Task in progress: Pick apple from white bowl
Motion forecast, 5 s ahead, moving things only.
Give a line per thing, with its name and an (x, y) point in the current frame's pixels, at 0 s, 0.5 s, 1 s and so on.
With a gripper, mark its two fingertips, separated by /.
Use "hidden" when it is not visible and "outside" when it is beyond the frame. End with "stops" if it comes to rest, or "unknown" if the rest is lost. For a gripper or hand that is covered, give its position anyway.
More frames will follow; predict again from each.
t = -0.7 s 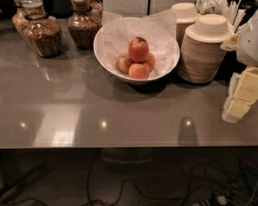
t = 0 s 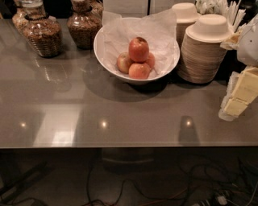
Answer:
red apple: (139, 49) (139, 49) (139, 49) (139, 49) (139, 49) (139, 49) (139, 49) (139, 49) (139, 49) (140, 50) (145, 50)
robot gripper: (225, 116)/(221, 46) (203, 103)/(212, 42) (182, 84)/(198, 32) (161, 64)/(180, 19) (143, 53)/(160, 14) (137, 54)/(148, 17) (134, 58)/(144, 23) (133, 61)/(142, 30) (129, 61)/(137, 34) (131, 59)/(139, 39) (136, 60)/(145, 38)

